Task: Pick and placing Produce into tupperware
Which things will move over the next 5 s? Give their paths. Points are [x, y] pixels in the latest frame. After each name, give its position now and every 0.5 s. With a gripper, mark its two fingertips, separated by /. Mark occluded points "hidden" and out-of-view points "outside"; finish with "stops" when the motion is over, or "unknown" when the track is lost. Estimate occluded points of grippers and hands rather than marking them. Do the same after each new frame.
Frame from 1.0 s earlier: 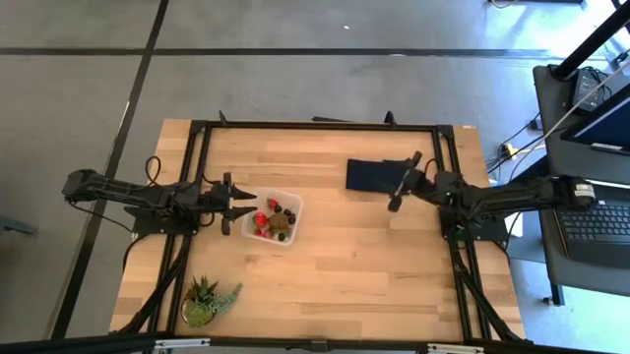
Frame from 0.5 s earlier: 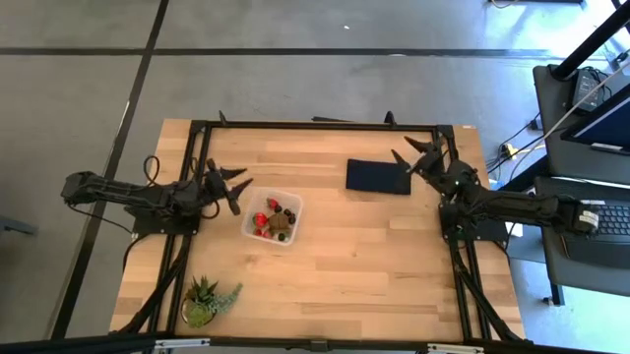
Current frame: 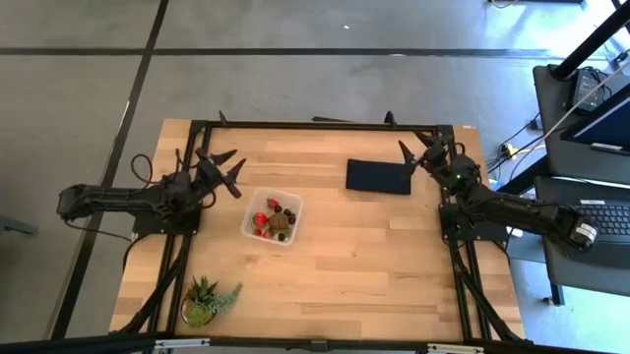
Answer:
robot's right gripper: [399, 140]/[413, 130] [407, 141]/[420, 131] [415, 145]/[428, 135] [414, 147]/[427, 137] stops

